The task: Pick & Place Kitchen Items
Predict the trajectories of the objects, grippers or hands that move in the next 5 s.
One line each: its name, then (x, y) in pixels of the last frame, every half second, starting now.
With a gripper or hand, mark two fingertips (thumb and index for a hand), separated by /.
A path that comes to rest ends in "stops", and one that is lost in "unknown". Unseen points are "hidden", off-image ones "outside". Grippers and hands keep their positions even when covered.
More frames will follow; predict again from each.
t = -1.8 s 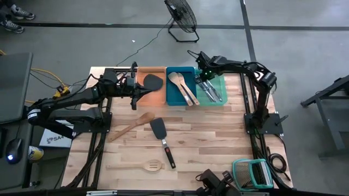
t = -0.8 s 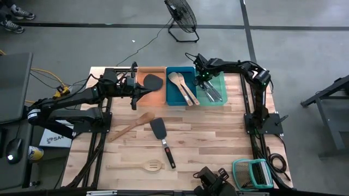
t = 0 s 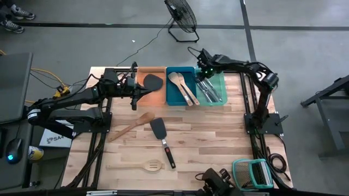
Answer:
robot's right gripper: (198, 79)/(202, 78) (202, 84)/(204, 81) (196, 100)/(198, 97) (194, 112)/(194, 109) (201, 117)/(200, 114) (208, 116)/(207, 113) (210, 120)/(209, 116) (213, 121)/(212, 117) (217, 122)/(216, 118) (219, 118)/(218, 113) (219, 118)/(218, 113)

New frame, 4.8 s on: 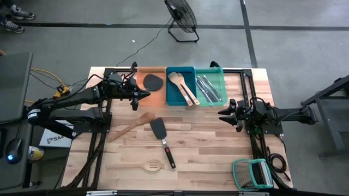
robot's left gripper: (150, 93)/(150, 93) (151, 97)/(151, 97) (155, 122)/(155, 123) (158, 136)/(155, 141) (157, 149)/(153, 154) (159, 151)/(155, 157) (169, 160)/(161, 166) (175, 160)/(168, 164) (175, 152)/(168, 156) (173, 154)/(166, 158) (171, 156)/(166, 158)

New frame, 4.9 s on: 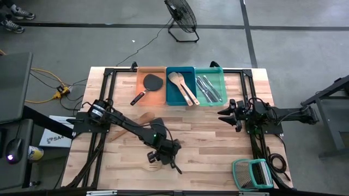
rectangular black spatula: (163, 141) (159, 142) (156, 137) (160, 113) (156, 92) (157, 81) (159, 73) (159, 80) (154, 83) (150, 84) (148, 84)
round black spatula: (148, 89) (148, 89) (148, 89) (148, 89) (148, 89) (148, 89) (148, 89) (148, 89) (146, 89) (141, 89) (138, 88)
orange tray: (151, 86) (151, 86) (151, 86) (151, 86) (151, 86) (151, 86) (151, 86) (151, 86) (150, 87) (145, 87) (142, 88)
robot's left gripper: (171, 155)/(165, 158) (167, 157)/(164, 159) (165, 156)/(162, 159) (173, 108)/(174, 113) (164, 70)/(167, 72) (164, 60)/(167, 61) (165, 57)/(168, 58) (165, 65)/(167, 66) (162, 69)/(164, 71) (157, 70)/(160, 72) (152, 69)/(156, 71)

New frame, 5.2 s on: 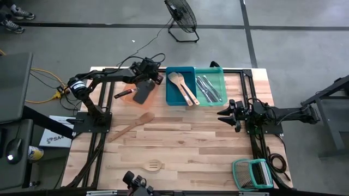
robot's left gripper: (153, 69)/(157, 72) (155, 69)/(159, 72) (152, 76)/(155, 79) (141, 90)/(144, 94) (132, 112)/(135, 116) (129, 119)/(133, 123) (133, 120)/(136, 125) (134, 122)/(136, 127) (129, 124)/(132, 128) (124, 124)/(129, 131) (124, 126)/(128, 133)

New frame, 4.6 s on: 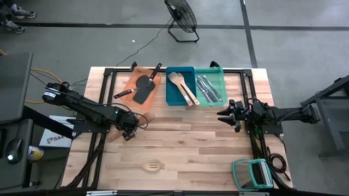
brown wooden spoon: (133, 126) (133, 126) (133, 126) (133, 126) (133, 126) (133, 127) (135, 128) (144, 128) (157, 116) (170, 105) (177, 95)
robot's left gripper: (124, 124)/(129, 132) (124, 127)/(127, 133) (122, 129)/(125, 133) (122, 129)/(125, 134) (123, 130)/(124, 133) (123, 131)/(124, 133) (126, 132)/(127, 134) (138, 134)/(139, 137) (156, 133)/(157, 135) (166, 115)/(167, 116) (172, 102)/(174, 103)

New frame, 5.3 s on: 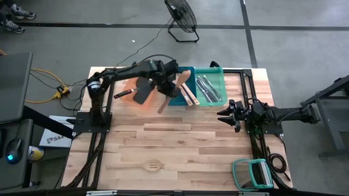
human hand: outside (183, 195)/(184, 192) (183, 190)/(184, 184) (183, 185)/(183, 179) (184, 182)/(183, 176) (184, 180)/(182, 174) (183, 180)/(182, 174) (183, 180)/(183, 174) outside outside outside
robot's left gripper: (169, 96)/(171, 97) (169, 94)/(171, 95) (172, 92)/(174, 93) (174, 92)/(177, 92) (174, 91)/(177, 91) (175, 92)/(178, 92) (175, 90)/(178, 91) (174, 89)/(178, 90) (172, 85)/(177, 87) (172, 90)/(174, 94) (174, 105)/(175, 111)

